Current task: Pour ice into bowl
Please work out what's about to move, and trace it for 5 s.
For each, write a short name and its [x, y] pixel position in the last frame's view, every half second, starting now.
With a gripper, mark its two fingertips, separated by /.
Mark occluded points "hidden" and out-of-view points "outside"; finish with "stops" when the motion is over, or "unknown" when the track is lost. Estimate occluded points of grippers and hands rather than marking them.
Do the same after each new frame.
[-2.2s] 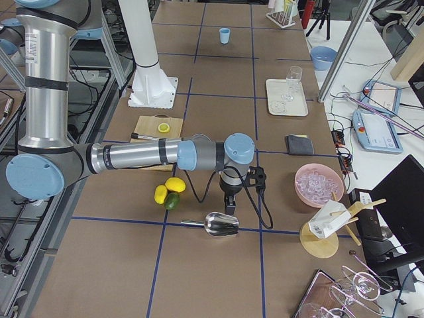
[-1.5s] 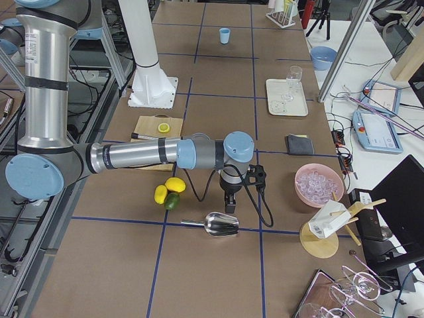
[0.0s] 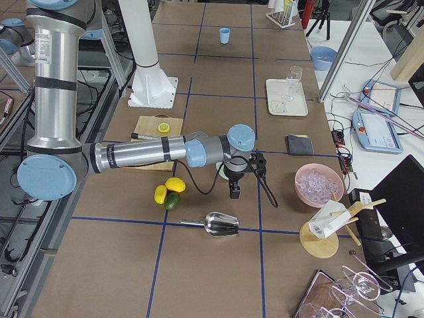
pale green bowl: [231, 170] [231, 170] [231, 170] [231, 168] [231, 148] [232, 119] [231, 104] [230, 93] [228, 83] [228, 79] [229, 78]
robot's right gripper: [230, 173]/[232, 192] [229, 168]/[230, 185] [229, 167]/[229, 184] [229, 175]/[229, 179] [232, 161]/[232, 162] [229, 127]/[229, 128] [225, 95]/[225, 95] [222, 84]/[222, 85] stops

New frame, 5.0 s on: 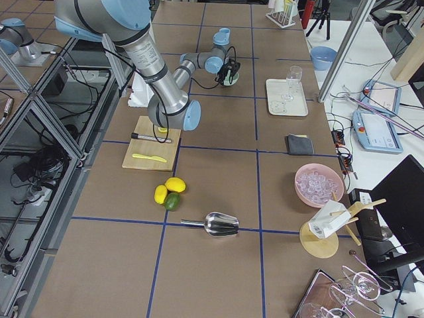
robot's left gripper: outside outside outside [238, 11]/[235, 15] [230, 19]/[227, 23] [224, 21]/[223, 26] [220, 23]/[222, 28] [216, 27]/[217, 32] [218, 27]/[219, 34] [219, 29]/[220, 36] [220, 32]/[220, 39]
robot's right gripper: [222, 84]/[221, 85] [225, 78]/[220, 86] [232, 71]/[224, 82] [235, 78]/[226, 91] [239, 89]/[231, 102] stops

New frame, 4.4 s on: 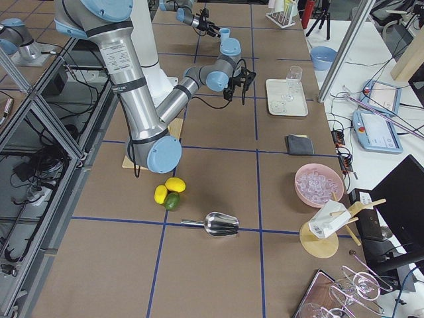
robot's left gripper: [219, 29]/[220, 36] [220, 32]/[220, 38] [220, 33]/[221, 39] [223, 30]/[224, 37] [225, 32]/[226, 39] [228, 30]/[230, 37] [229, 33]/[231, 38] [234, 30]/[234, 35] [237, 35]/[236, 40] [238, 40]/[236, 48] [231, 50]/[228, 60]

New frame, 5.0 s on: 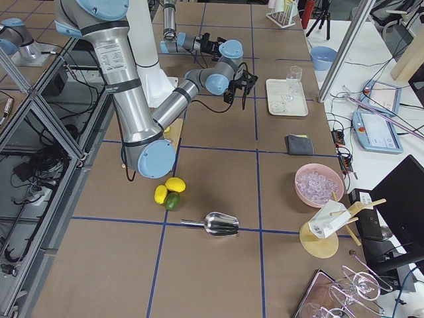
light blue cup: hidden hidden hidden hidden hidden hidden [225, 53] [225, 47] [225, 40] [224, 33] [224, 30]
robot's left gripper: [231, 50]/[228, 60] [232, 55]/[229, 66] [233, 55]/[231, 63] [233, 56]/[231, 61] [233, 57]/[231, 61] [233, 55]/[231, 61] [233, 48]/[230, 58] [232, 45]/[230, 52] [230, 40]/[228, 45] [228, 31]/[226, 37] [228, 30]/[226, 35]
robot's right gripper: [240, 90]/[230, 103] [240, 93]/[232, 107] [241, 94]/[232, 107] [240, 93]/[232, 107] [240, 93]/[232, 107] [240, 93]/[232, 107] [240, 94]/[232, 107] [240, 94]/[232, 108] [240, 99]/[231, 112] [240, 102]/[231, 115] [239, 103]/[231, 116]

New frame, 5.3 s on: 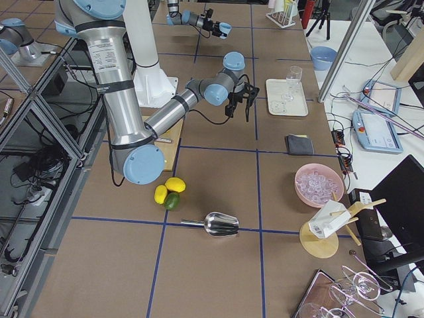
robot's left gripper: [228, 30]/[227, 34] [227, 31]/[227, 35] [227, 32]/[227, 36] [226, 34]/[225, 38] [226, 35]/[225, 39] [225, 35]/[224, 40] [224, 35]/[222, 42] [223, 34]/[220, 41] [220, 34]/[216, 41] [215, 32]/[209, 38] [217, 24]/[210, 31]

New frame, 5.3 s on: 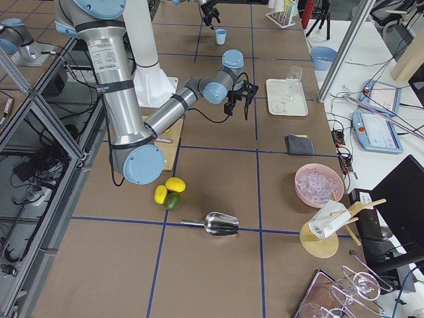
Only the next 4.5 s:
pale green bowl: hidden hidden [229, 80] [229, 80] [229, 80] [229, 80] [229, 80] [230, 83] [232, 87] [234, 91]
robot's left gripper: [219, 23]/[212, 29] [229, 18]/[223, 24] [239, 13]/[234, 18] [241, 3]/[239, 8] outside/[238, 3] outside/[237, 2] outside/[236, 2] outside/[236, 2] outside/[236, 2] [237, 1]/[235, 6]
robot's right gripper: [239, 101]/[230, 114] [240, 102]/[232, 116] [231, 92]/[224, 105] [225, 82]/[218, 94] [224, 79]/[217, 90] [226, 78]/[219, 89] [226, 82]/[220, 91] [224, 85]/[222, 88] [225, 82]/[225, 83] [231, 90]/[231, 90]

